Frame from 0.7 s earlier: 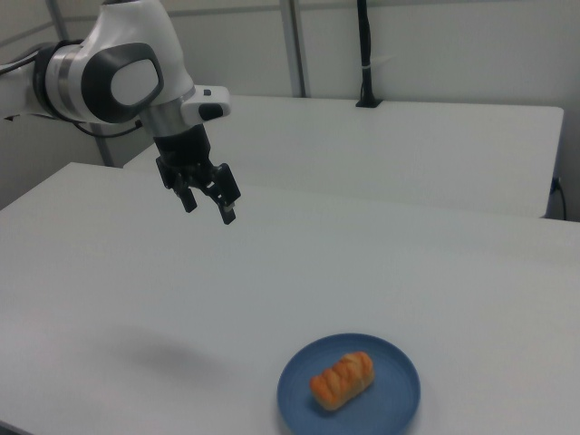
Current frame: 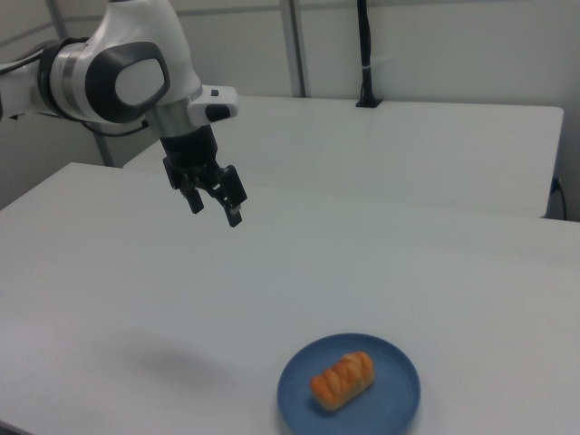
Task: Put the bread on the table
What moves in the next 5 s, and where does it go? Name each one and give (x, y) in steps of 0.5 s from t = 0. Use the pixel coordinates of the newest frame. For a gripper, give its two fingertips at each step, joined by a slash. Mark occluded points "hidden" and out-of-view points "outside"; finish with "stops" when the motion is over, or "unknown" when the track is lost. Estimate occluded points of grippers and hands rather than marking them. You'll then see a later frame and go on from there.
golden bread roll: (343, 381) (343, 381) (343, 381) (343, 381) (343, 381) (343, 381) (344, 369) (342, 351) (311, 294) (248, 245) (167, 216)
gripper: (234, 223)/(200, 211) (260, 236)/(225, 221) (313, 281)/(274, 261) (334, 327)/(296, 305) (339, 362)/(304, 338) (356, 393)/(327, 369) (346, 387)/(341, 382) (347, 358)/(343, 355) (325, 302)/(320, 299) (254, 245)/(249, 244) (176, 217)/(172, 216)

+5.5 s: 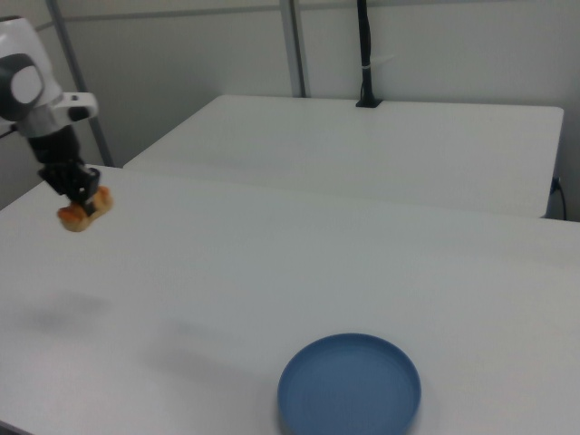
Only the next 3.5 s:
golden bread roll: (85, 208) (46, 244) (40, 286) (44, 297) (49, 297) stops
gripper: (90, 212)/(85, 211) (34, 239)/(29, 238) (40, 294)/(34, 294) (48, 298)/(26, 296) (54, 295)/(23, 292) (54, 294)/(23, 291) (64, 267)/(35, 263) (107, 199)/(77, 197)

